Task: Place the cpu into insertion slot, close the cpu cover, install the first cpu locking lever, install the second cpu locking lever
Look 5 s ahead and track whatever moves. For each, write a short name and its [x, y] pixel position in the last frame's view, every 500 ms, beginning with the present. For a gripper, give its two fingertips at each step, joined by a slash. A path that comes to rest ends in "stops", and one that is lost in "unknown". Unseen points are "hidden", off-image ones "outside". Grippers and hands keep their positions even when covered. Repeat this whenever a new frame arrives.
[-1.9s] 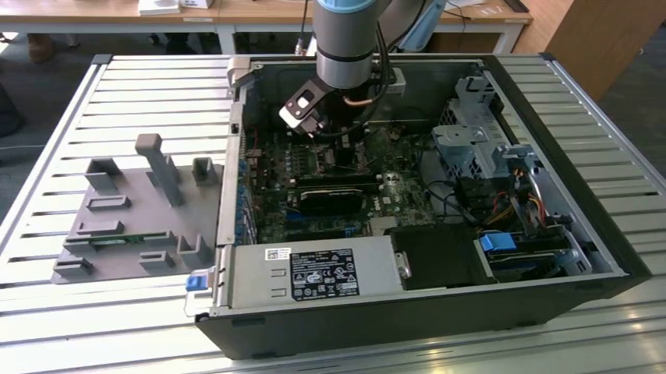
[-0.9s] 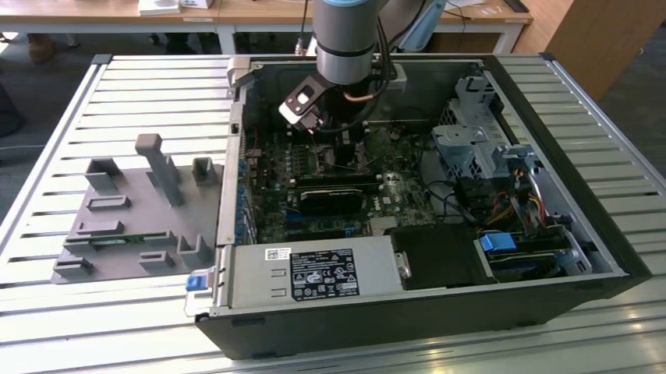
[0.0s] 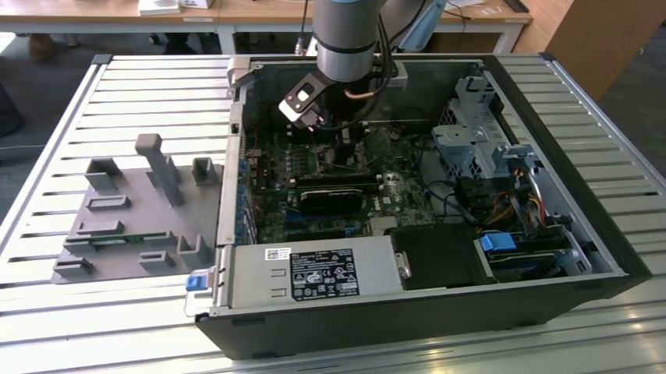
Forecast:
gripper: [339, 177]/[336, 160] [338, 173]/[337, 164] [338, 169]/[337, 167] [338, 168]/[337, 168] stops

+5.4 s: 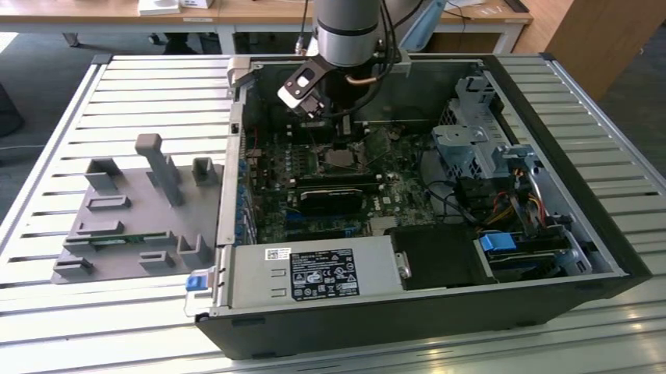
gripper: [338, 161]/[338, 160] [339, 156]/[339, 155] [339, 151]/[339, 150] [340, 151]/[339, 150] [340, 152]/[340, 151] [347, 152]/[347, 151] [348, 149]/[348, 148] [350, 147]/[350, 146] [359, 146]/[359, 145] [366, 146]/[366, 145] [373, 146]/[373, 145]

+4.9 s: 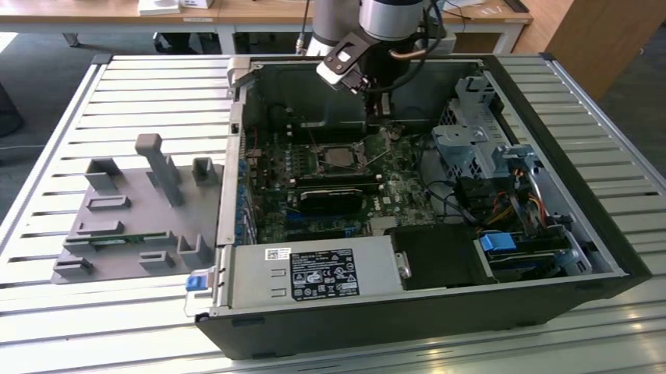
gripper: [372, 146]/[371, 145] [377, 145]/[377, 145] [380, 145]/[380, 145] [385, 146]/[385, 145] [389, 145]/[388, 144] [391, 144]/[391, 144] [392, 144]/[391, 143] [392, 144]/[392, 143] [395, 144]/[394, 144] stops

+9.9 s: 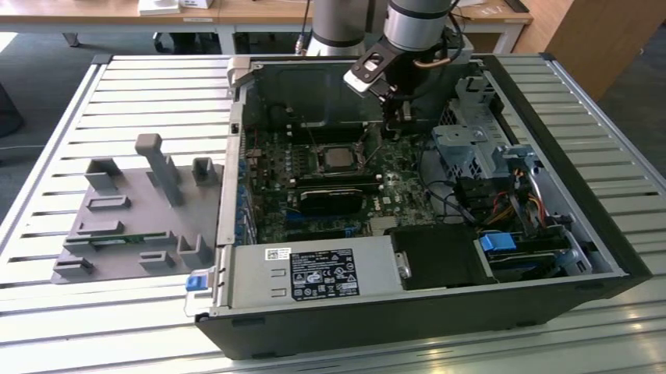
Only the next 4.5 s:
gripper: [389, 149]/[388, 148] [388, 149]/[388, 148] [387, 149]/[387, 148] [386, 149]/[386, 148] [385, 149]/[385, 148] [383, 149]/[383, 149] [382, 149]/[382, 149] [380, 150]/[380, 149] stops

